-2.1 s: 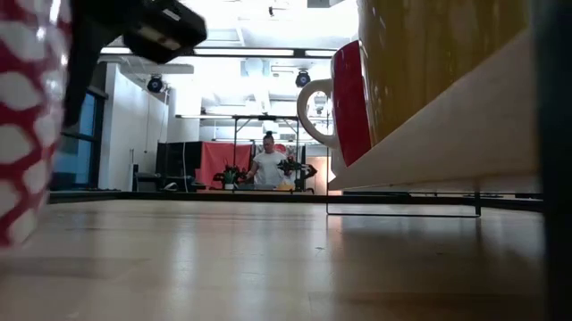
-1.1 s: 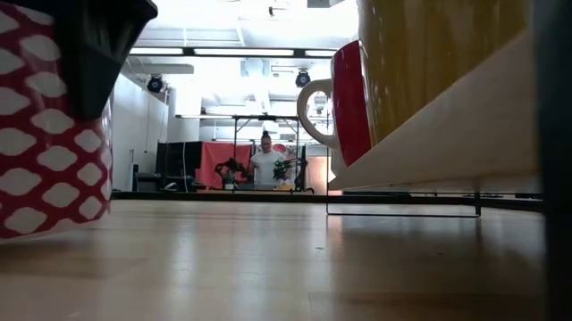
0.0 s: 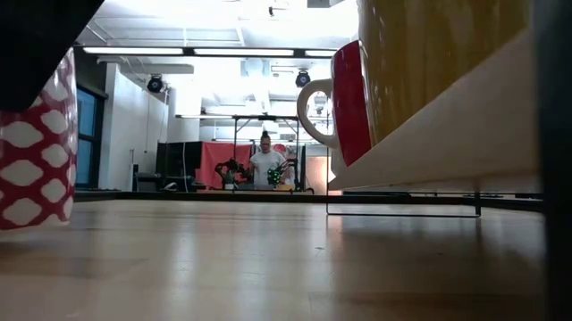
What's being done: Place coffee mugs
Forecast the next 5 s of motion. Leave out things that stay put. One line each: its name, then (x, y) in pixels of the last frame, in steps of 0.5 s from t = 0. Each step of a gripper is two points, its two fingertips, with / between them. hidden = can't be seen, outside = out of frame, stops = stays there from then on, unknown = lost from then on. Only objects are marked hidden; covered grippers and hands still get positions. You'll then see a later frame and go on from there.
red mug with white pattern: (0, 118) (0, 119) (7, 123) (20, 136) (32, 138) (41, 139) stops
left gripper: (14, 111)/(18, 107) (27, 110)/(27, 105) (64, 111)/(54, 107) (128, 106)/(58, 98) outside outside outside outside outside outside outside

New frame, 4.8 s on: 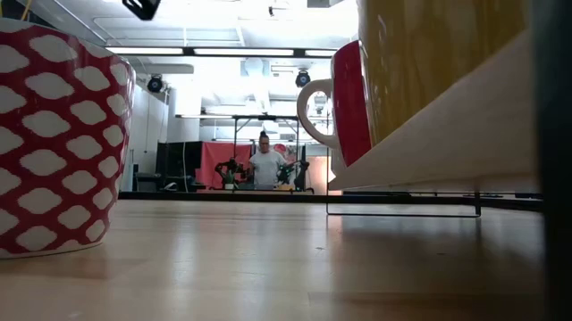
red mug with white pattern: (41, 139) (41, 139) (41, 139) (41, 139) (41, 139) (34, 139) (51, 110) (86, 64) (114, 19) hidden (255, 0)
left gripper: outside outside (58, 76)/(4, 62) (71, 86)/(21, 76) (103, 105)/(54, 98) (131, 111)/(89, 107) (135, 91)/(107, 87) (151, 51)/(134, 47) (177, 5)/(162, 4) outside outside

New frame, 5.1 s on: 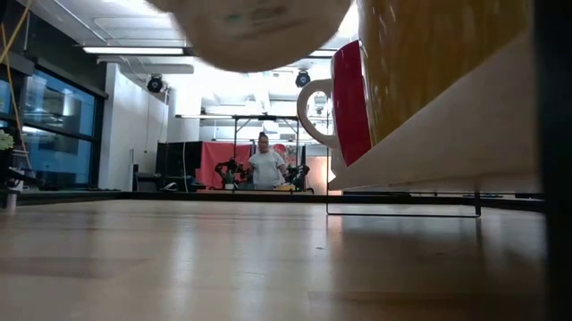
red mug with white pattern: (255, 0) (189, 20) (123, 40) (94, 58) (64, 75) (58, 98) (58, 107) (58, 125) stops
left gripper: outside outside (265, 48)/(243, 40) (241, 64)/(218, 57) (216, 80)/(192, 74) (198, 105)/(174, 98) (198, 106)/(177, 100) (209, 107)/(186, 102) outside outside outside

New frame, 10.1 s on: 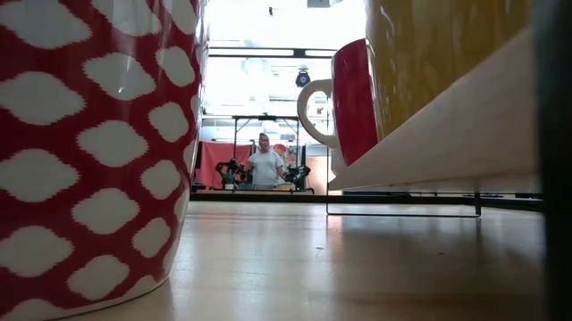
red mug with white pattern: (61, 127) (61, 127) (61, 127) (61, 127) (61, 127) (61, 127) (54, 124) (21, 49) hidden hidden hidden
right gripper: outside outside outside (165, 58)/(103, 36) (163, 67)/(109, 47) (161, 76)/(116, 58) (151, 95)/(126, 83) (75, 46)/(57, 37) outside outside outside

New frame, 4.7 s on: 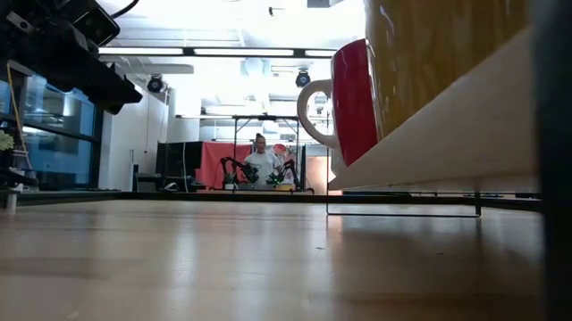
red mug with white pattern: hidden hidden hidden (563, 0) (558, 0) (551, 4) (545, 9) stops

